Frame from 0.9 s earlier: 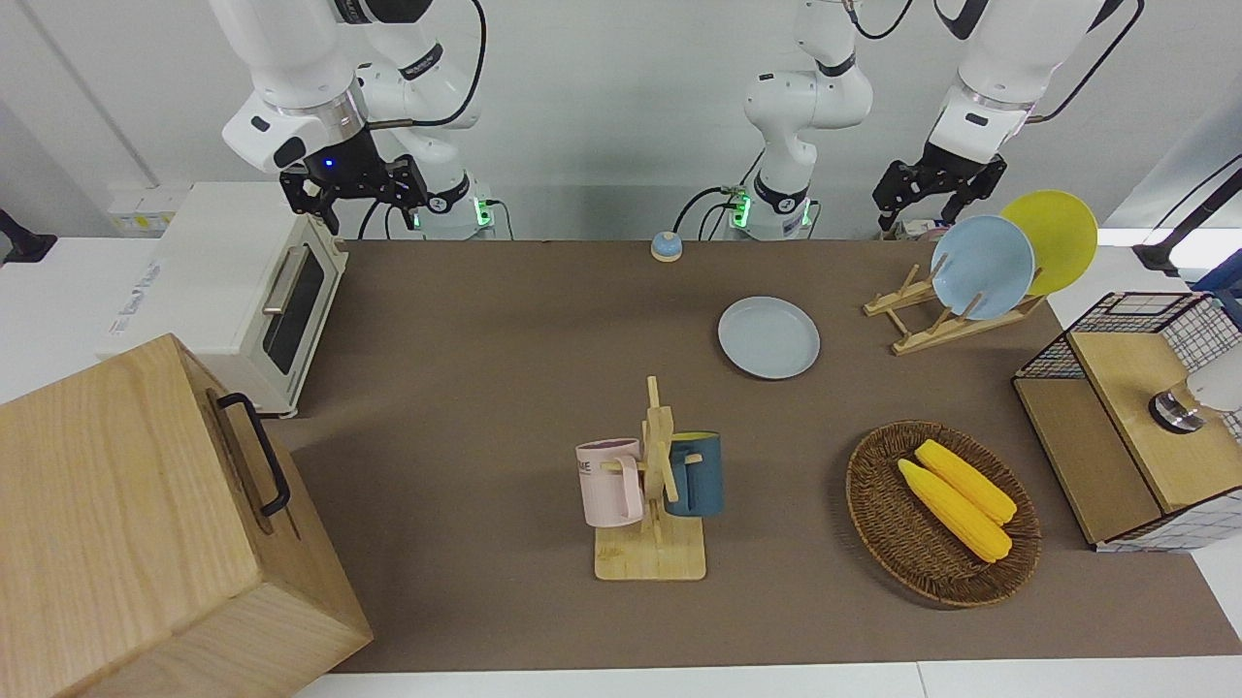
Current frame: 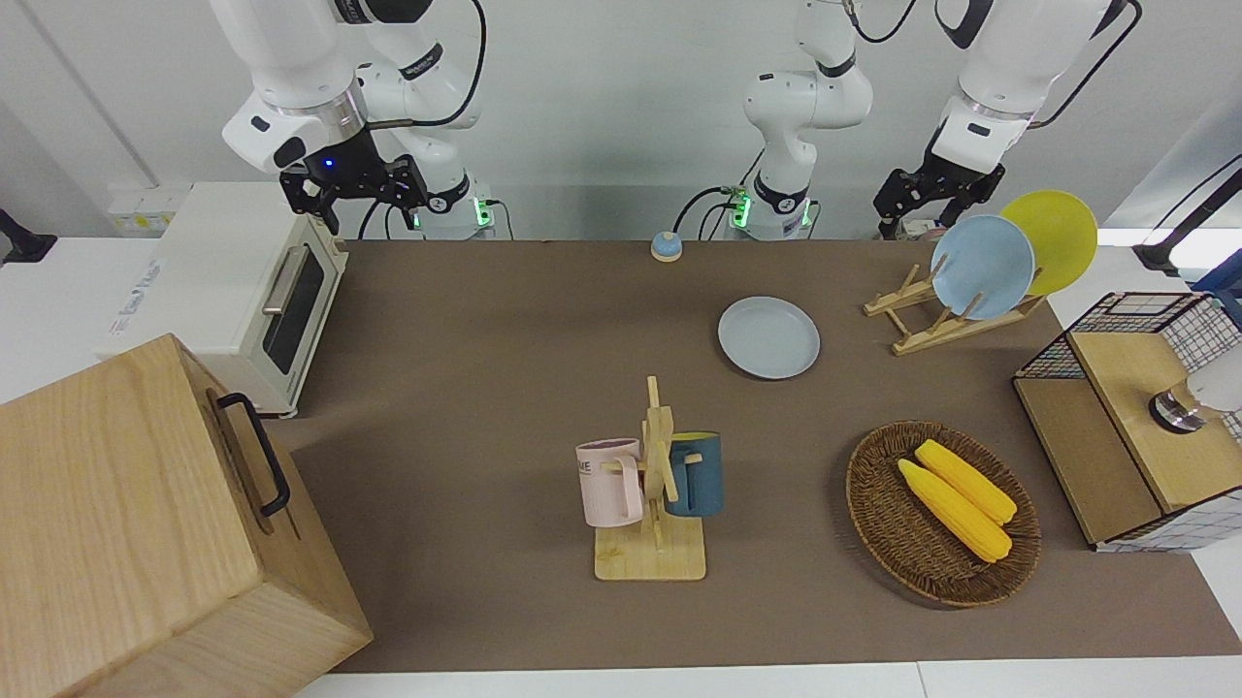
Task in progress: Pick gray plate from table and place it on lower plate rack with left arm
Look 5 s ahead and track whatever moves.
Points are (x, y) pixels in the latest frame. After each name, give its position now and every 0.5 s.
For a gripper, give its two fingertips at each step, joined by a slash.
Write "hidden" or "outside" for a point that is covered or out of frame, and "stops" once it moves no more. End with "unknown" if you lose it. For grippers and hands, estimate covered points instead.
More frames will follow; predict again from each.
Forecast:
gray plate: (769, 337) (769, 337) (769, 337) (769, 337) (769, 337) (769, 337) (769, 337) (770, 339) (775, 347) (796, 344) (844, 323)
robot's left gripper: (886, 233)/(942, 223) (879, 240)/(934, 231) (854, 280)/(905, 271) (823, 315)/(870, 307) (807, 324)/(853, 317) (798, 334)/(841, 325) (804, 338)/(825, 333) (811, 336)/(815, 335) (820, 335)/(821, 335) (835, 325)/(836, 324) (888, 294)/(890, 294)

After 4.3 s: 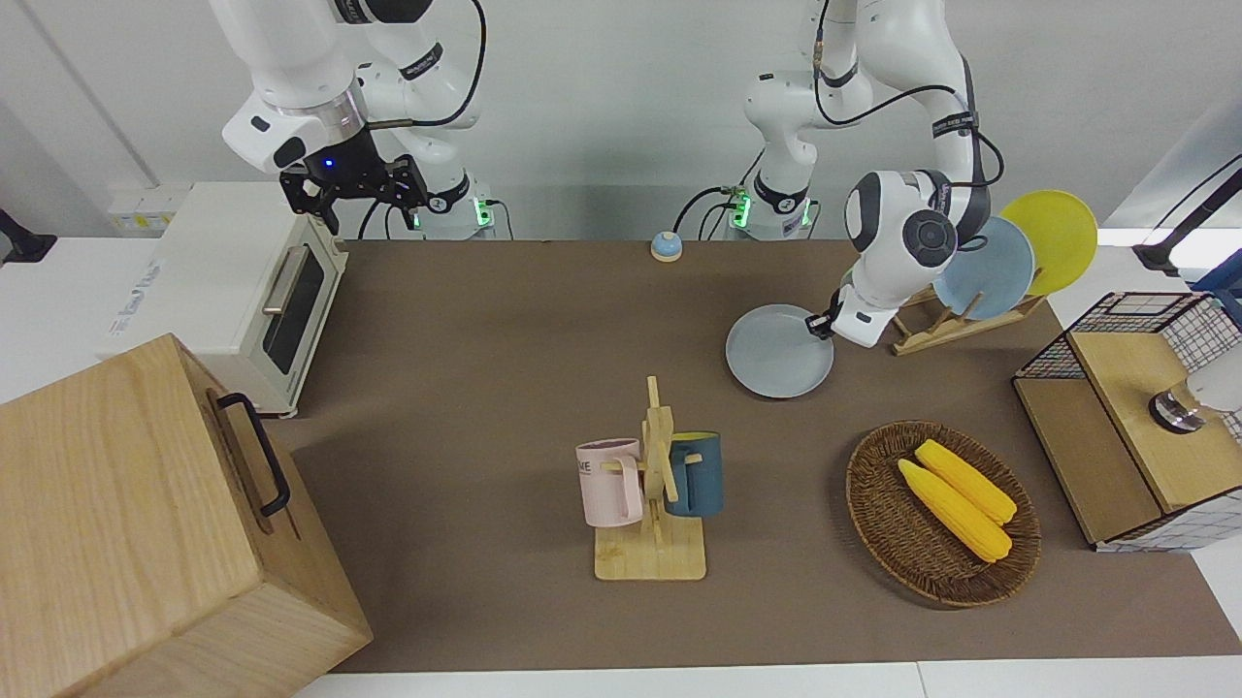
gray plate: (780, 351) (828, 330) (875, 309) (920, 289) (928, 289) (935, 289) (927, 292) stops
robot's left gripper: (828, 330)/(830, 329) (870, 306)/(872, 306) (921, 272)/(923, 272) (964, 249)/(966, 248) (976, 247)/(977, 246) (971, 254)/(973, 253) (950, 265)/(981, 246) (911, 289)/(960, 262) (850, 319)/(898, 291) (845, 300)/(903, 282) (895, 258)/(956, 247)

